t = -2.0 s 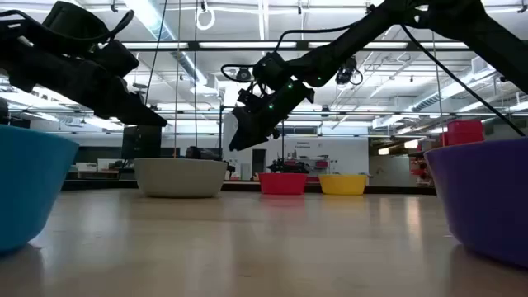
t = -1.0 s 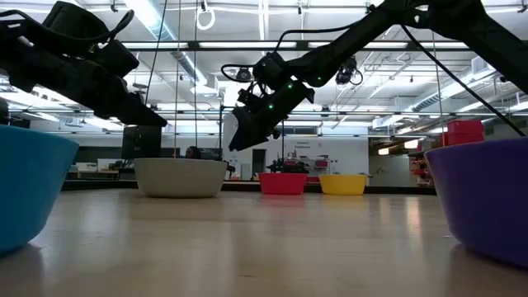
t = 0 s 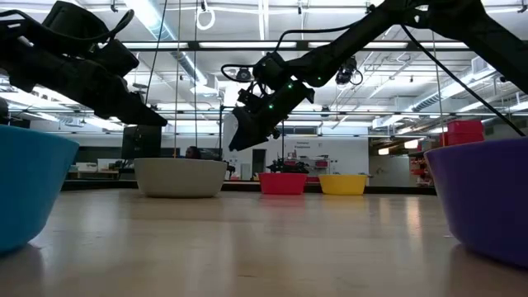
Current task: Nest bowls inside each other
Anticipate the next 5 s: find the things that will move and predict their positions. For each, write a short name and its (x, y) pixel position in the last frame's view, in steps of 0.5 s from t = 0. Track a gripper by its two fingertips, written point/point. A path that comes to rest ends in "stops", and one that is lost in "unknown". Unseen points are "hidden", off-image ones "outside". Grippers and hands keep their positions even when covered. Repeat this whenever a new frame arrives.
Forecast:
yellow bowl: (342, 184) (342, 184) (342, 184) (342, 184) (342, 184) (342, 184) (343, 184) (344, 184) (345, 184) (331, 168) (294, 128)
red bowl: (282, 183) (282, 183) (282, 183) (282, 183) (282, 183) (282, 183) (282, 183) (282, 183) (282, 183) (279, 183) (270, 183)
robot's left gripper: (166, 122)/(159, 117) (173, 108)/(173, 102) (178, 90)/(176, 85) (178, 93)/(175, 89) (176, 97)/(174, 95) (176, 97)/(174, 95) (177, 96)/(174, 94) (177, 96)/(174, 94) (177, 96)/(174, 94) (177, 96)/(174, 94) (175, 98)/(175, 99)
robot's right gripper: (229, 148)/(235, 149) (219, 137)/(225, 142) (210, 64)/(205, 79) (211, 64)/(211, 75) (302, 85)/(304, 89) (323, 126)/(327, 131) (333, 142)/(342, 148) (332, 173)/(338, 175) (339, 177)/(345, 177) (342, 183)/(345, 183) (301, 143)/(301, 143)

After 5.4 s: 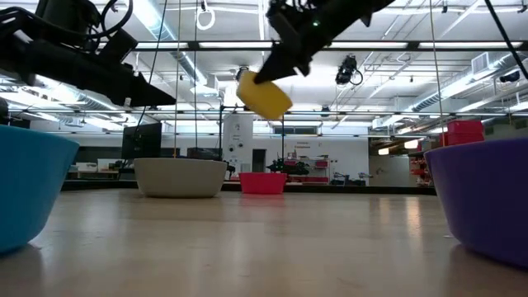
yellow bowl: (264, 96) (206, 123) (190, 151) hidden hidden hidden hidden hidden hidden hidden hidden
red bowl: (262, 183) (262, 183) (262, 183) (262, 183) (262, 183) (262, 183) (262, 183) (263, 183) (267, 183) (270, 182) (234, 151)
robot's left gripper: (171, 98)/(174, 101) (153, 78)/(158, 80) (150, 77)/(154, 78) (150, 77)/(154, 78) (150, 80)/(154, 82) stops
robot's right gripper: (252, 84)/(252, 84) (193, 106)/(193, 106) (181, 145)/(181, 145) (177, 141)/(186, 145) (229, 139)/(236, 140) (258, 140)/(264, 146) (256, 162)/(263, 167) (256, 174)/(263, 176) (255, 180)/(260, 180) (258, 179)/(258, 179) (226, 126)/(226, 126)

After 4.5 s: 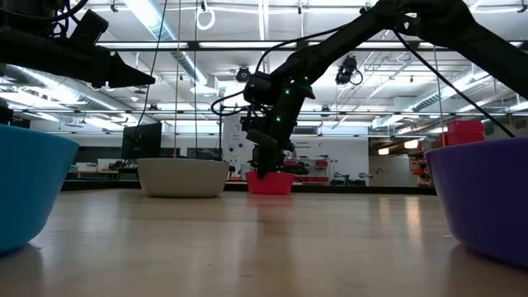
red bowl: (270, 182) (234, 151) (204, 136) (182, 144) (186, 161) hidden hidden hidden hidden hidden hidden
robot's right gripper: (258, 179)/(258, 179) (226, 126)/(226, 126) (194, 131)/(194, 131) (175, 123)/(175, 123) (180, 157)/(181, 157) (172, 149)/(183, 154) (187, 125)/(199, 128) (279, 111)/(290, 111) (327, 91)/(332, 90) outside outside

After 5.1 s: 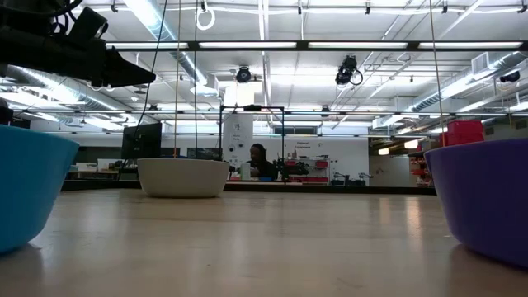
purple bowl: (490, 200) (490, 200) (490, 200) (490, 200) (490, 200) (490, 200) (490, 200) (490, 200) (490, 200) (452, 144) (263, 101)
robot's left gripper: (152, 80)/(154, 78) (151, 86)/(153, 85) (151, 86)/(153, 84) (151, 86)/(153, 85) (150, 87)/(153, 87) (149, 90)/(152, 90) (149, 92)/(151, 93) stops
robot's right gripper: outside outside/(424, 10) (404, 13)/(383, 38) (378, 31)/(365, 50) (364, 64)/(356, 84) (394, 125)/(384, 143) (479, 146)/(448, 176) (492, 128)/(463, 161) outside/(496, 217) (406, 174)/(406, 175) (274, 109)/(274, 109)

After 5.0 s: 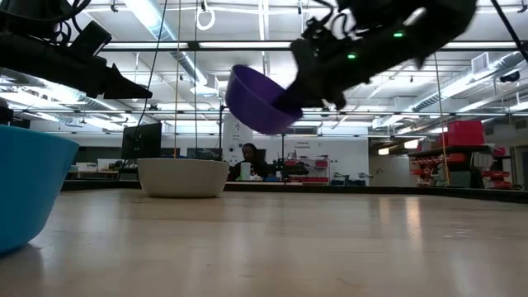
purple bowl: (263, 101) (200, 118) (198, 142) (196, 154) hidden hidden hidden hidden hidden hidden hidden
robot's left gripper: (148, 95)/(150, 96) (146, 96)/(150, 98) (146, 97)/(149, 99) (146, 96)/(150, 98) (146, 97)/(149, 98) (146, 97)/(149, 99) (146, 101)/(149, 102) (147, 100)/(149, 101) (147, 100)/(149, 100) (147, 100)/(149, 101) (155, 115)/(146, 110)
robot's right gripper: (274, 109)/(274, 109) (204, 127)/(204, 127) (214, 145)/(214, 145) (207, 165)/(207, 165) (196, 164)/(206, 168) (195, 128)/(207, 132) (171, 90)/(182, 96) (254, 22)/(255, 32) (374, 28)/(365, 40) (424, 80)/(409, 89) (418, 104)/(406, 111)

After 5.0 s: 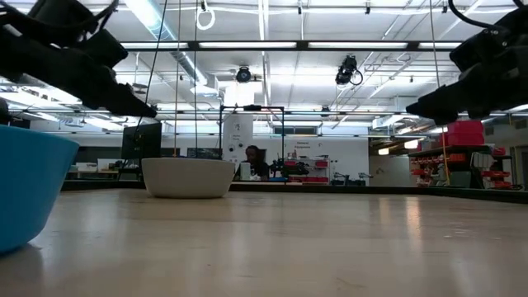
blue bowl: (28, 186) (28, 186) (28, 186) (28, 186) (28, 186) (23, 186) (57, 115) (155, 95) (204, 122) (195, 150) (191, 159)
robot's left gripper: (155, 115)/(146, 110) (125, 106)/(99, 86) (95, 93)/(55, 64) (55, 124)/outside (59, 177)/outside (48, 172)/(3, 140) (54, 152)/(54, 152) (197, 65)/(197, 65) (201, 103)/(201, 103) (195, 138)/(195, 138) (185, 147)/(186, 147)
robot's right gripper: (418, 104)/(406, 111) (418, 113)/(406, 121) (418, 115)/(406, 124) (418, 115)/(407, 124) (425, 109)/(410, 120) stops

